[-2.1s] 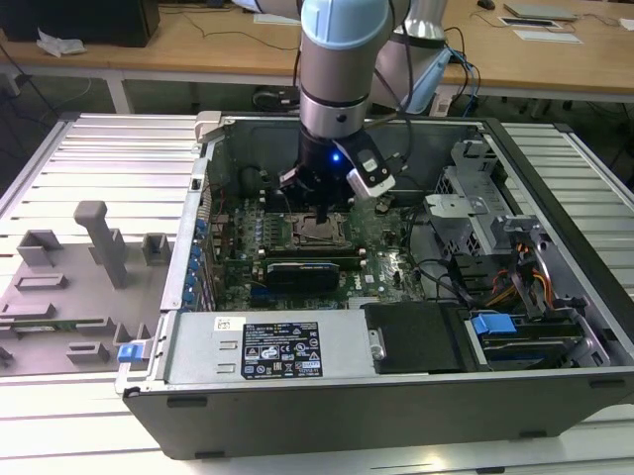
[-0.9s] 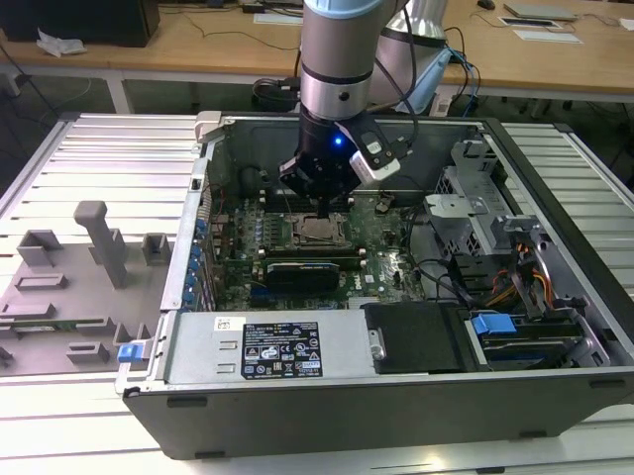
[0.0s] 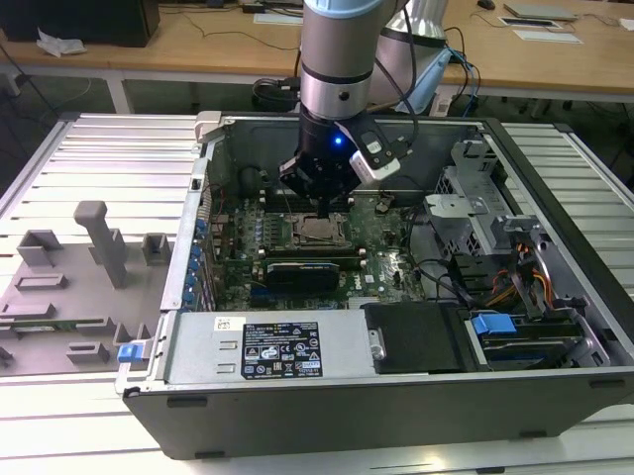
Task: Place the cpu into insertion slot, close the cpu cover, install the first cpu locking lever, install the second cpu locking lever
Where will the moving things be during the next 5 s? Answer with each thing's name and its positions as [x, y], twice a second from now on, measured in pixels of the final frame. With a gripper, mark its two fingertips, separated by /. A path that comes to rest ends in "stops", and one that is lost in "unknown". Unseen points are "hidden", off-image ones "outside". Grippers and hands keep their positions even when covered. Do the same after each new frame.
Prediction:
gripper: [323, 214]/[322, 214] [322, 214]/[322, 214] [315, 213]/[315, 213] [316, 206]/[316, 206] [316, 205]/[315, 205] [307, 204]/[306, 204] [289, 202]/[289, 202] [276, 200]/[275, 200] [277, 198]/[277, 199] [276, 196]/[276, 196] [274, 191]/[273, 191]

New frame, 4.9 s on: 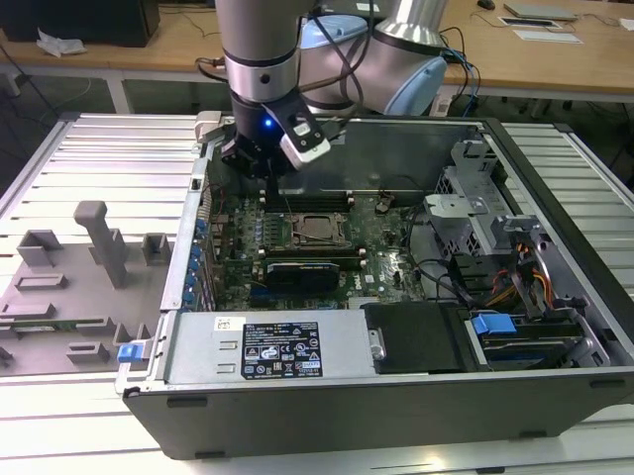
metal CPU locking lever: [287, 202] [287, 202] [288, 202] [289, 201] [293, 201] [303, 203] [313, 205] stops
gripper: [274, 192]/[273, 192] [273, 185]/[273, 185] [273, 183]/[272, 183] [277, 185]/[277, 185] [287, 186]/[287, 186] [295, 187]/[295, 187] [302, 188]/[302, 188] [304, 190]/[304, 190] [310, 191]/[309, 191] [317, 193]/[317, 193] [317, 195]/[317, 196]

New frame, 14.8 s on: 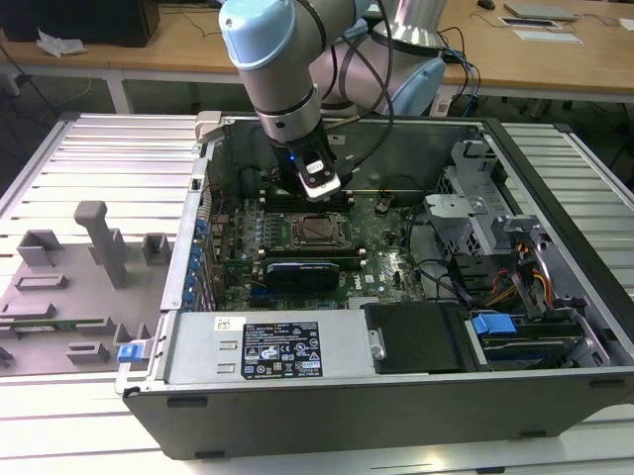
gripper: [324, 209]/[323, 209] [324, 203]/[324, 203] [325, 196]/[325, 196] [321, 197]/[321, 197] [315, 199]/[314, 199] [314, 201]/[313, 201] [310, 206]/[310, 206] [317, 207]/[316, 207] stops

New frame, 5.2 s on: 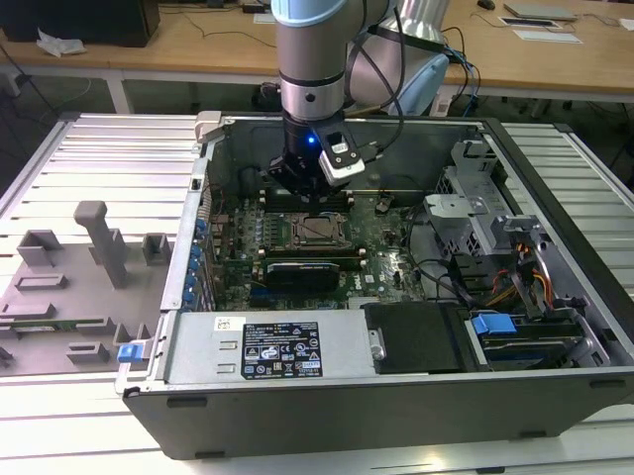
gripper: [316, 212]/[315, 212] [316, 213]/[315, 213] [316, 218]/[316, 218] [316, 222]/[316, 222] [317, 227]/[317, 227] [319, 227]/[319, 227] [319, 223]/[319, 223] [320, 219]/[319, 219] stops

